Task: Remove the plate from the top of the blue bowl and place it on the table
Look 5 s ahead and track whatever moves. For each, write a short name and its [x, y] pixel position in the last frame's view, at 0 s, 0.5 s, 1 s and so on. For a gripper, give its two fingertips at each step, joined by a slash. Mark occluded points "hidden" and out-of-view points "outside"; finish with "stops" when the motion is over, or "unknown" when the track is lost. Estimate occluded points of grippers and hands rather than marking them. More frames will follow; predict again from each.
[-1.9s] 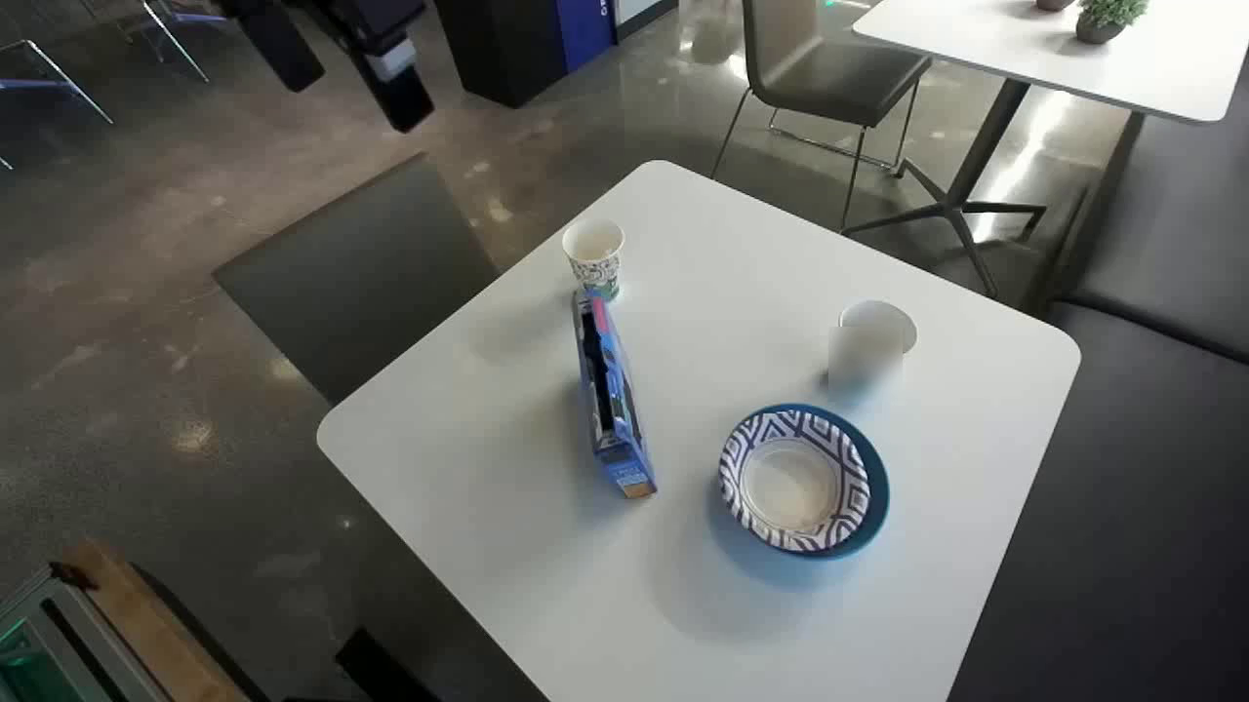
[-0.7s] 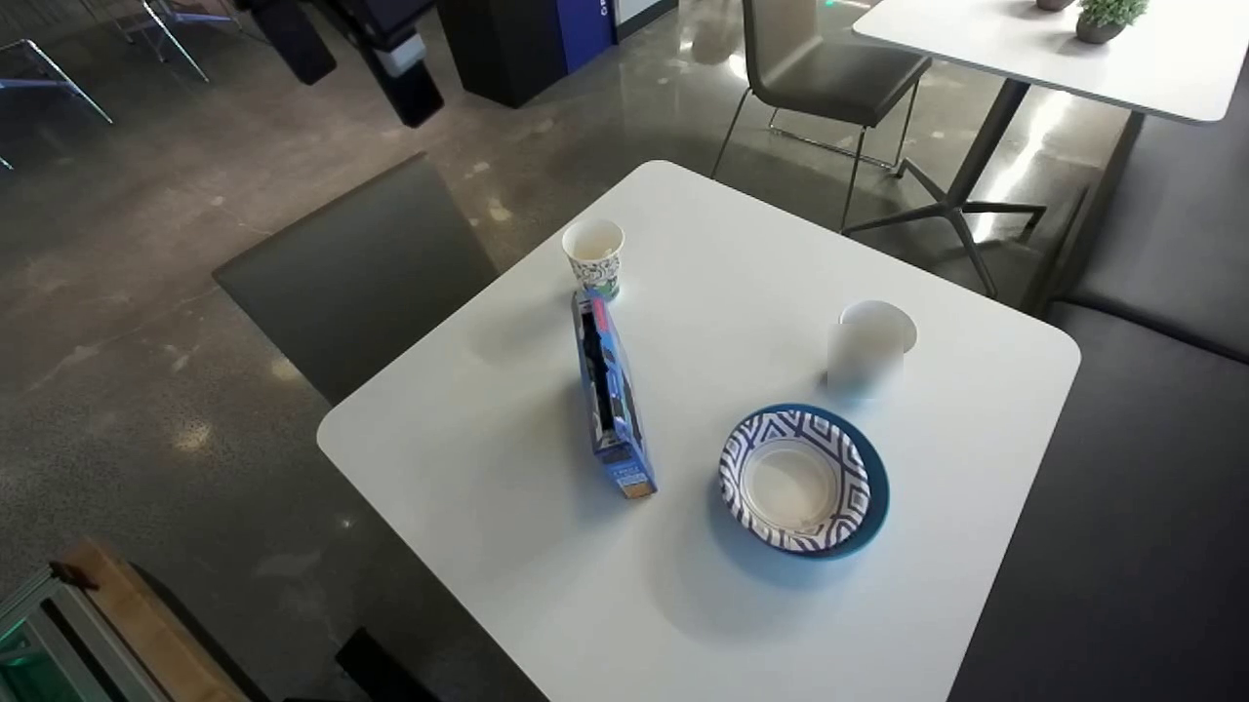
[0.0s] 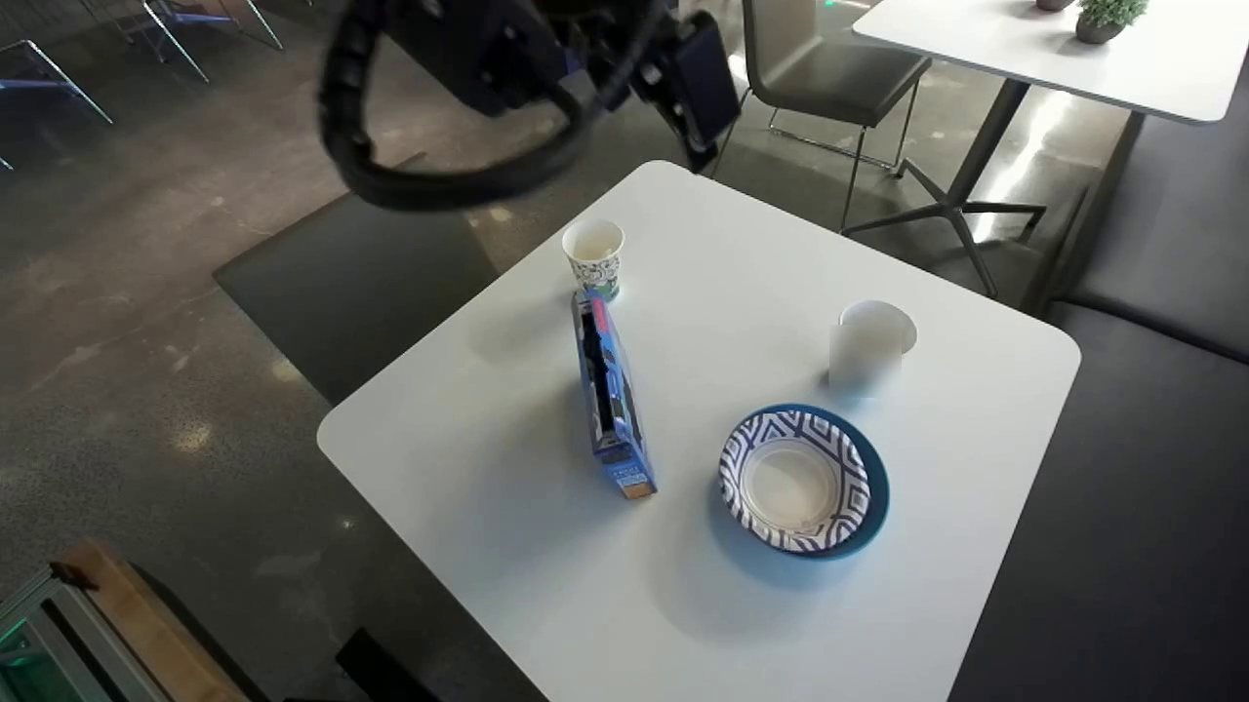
gripper: [701, 163]/[622, 107] [787, 285]/[729, 222] [819, 347]/[773, 281] [825, 403]/[783, 337] [825, 403]/[783, 337] [823, 424]/[781, 356] [787, 435]/[766, 396] [774, 434]/[755, 402] stops

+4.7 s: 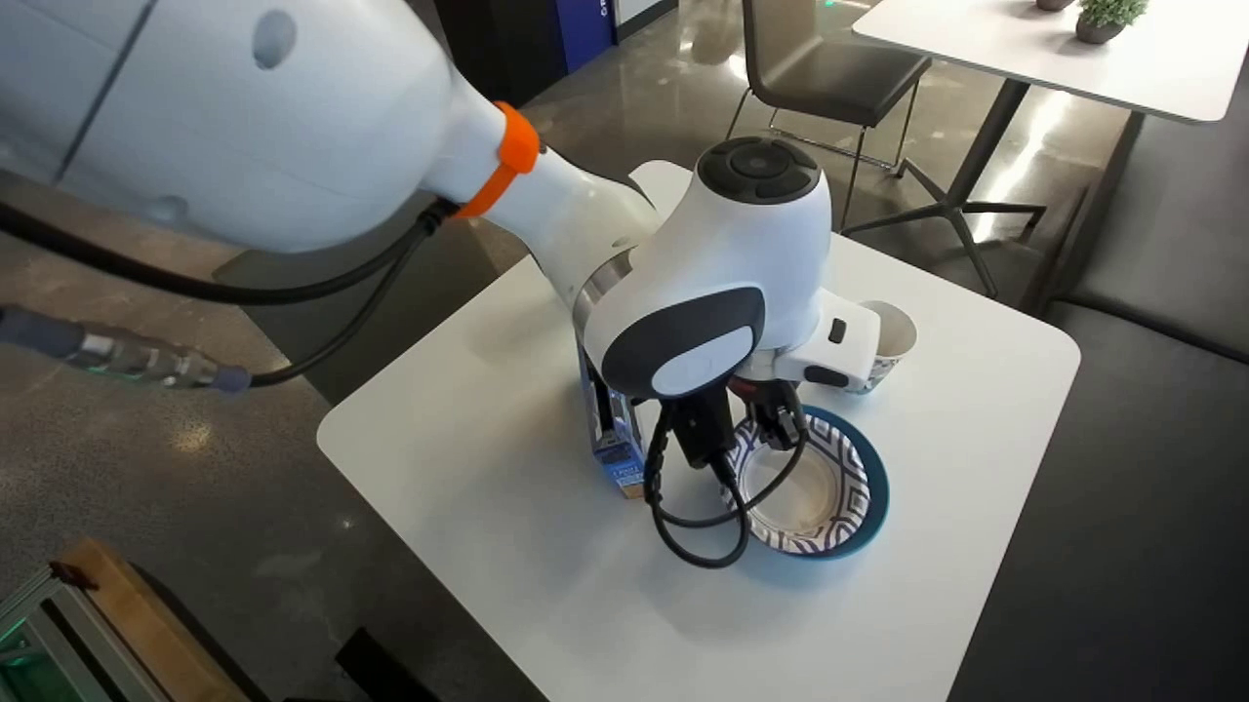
patterned paper plate: [796, 482] [804, 488] [812, 494] [820, 499] [821, 495] [827, 488] [836, 466] [835, 391] [819, 329] [807, 313] [779, 287]
gripper: [768, 439]/[755, 418] [766, 432]/[753, 412] [771, 440]/[758, 420] [781, 465]/[766, 443] [781, 468]/[766, 446] [793, 451]/[788, 444] [795, 437]/[791, 433] [794, 366]/[789, 364] [759, 319]/[755, 319] [758, 317]/[754, 317] [721, 283]/[717, 284]

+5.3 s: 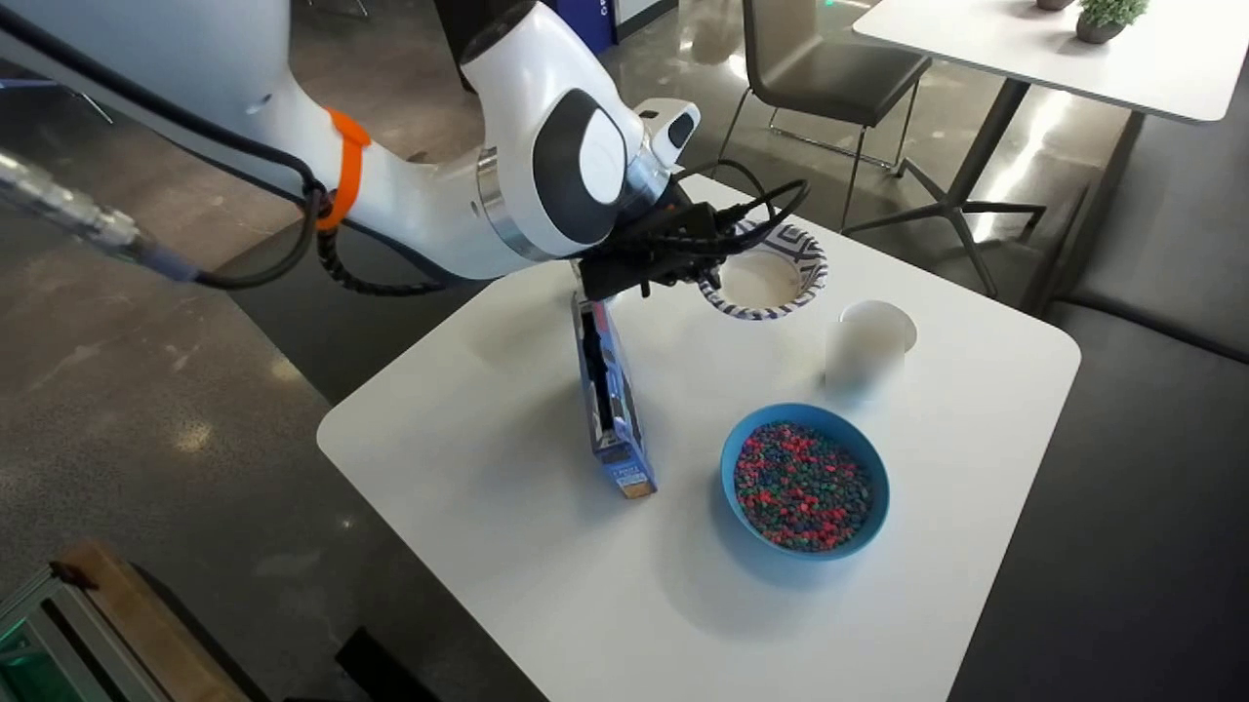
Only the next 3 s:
patterned paper plate: [761, 269] [760, 291] [760, 306] [758, 318] [753, 331] stops
gripper: [716, 284]/[712, 285] [714, 308]/[710, 309] [723, 325]/[719, 327] [719, 335]/[715, 337] [720, 335]/[703, 343] [728, 319]/[672, 331] [734, 272]/[654, 265]

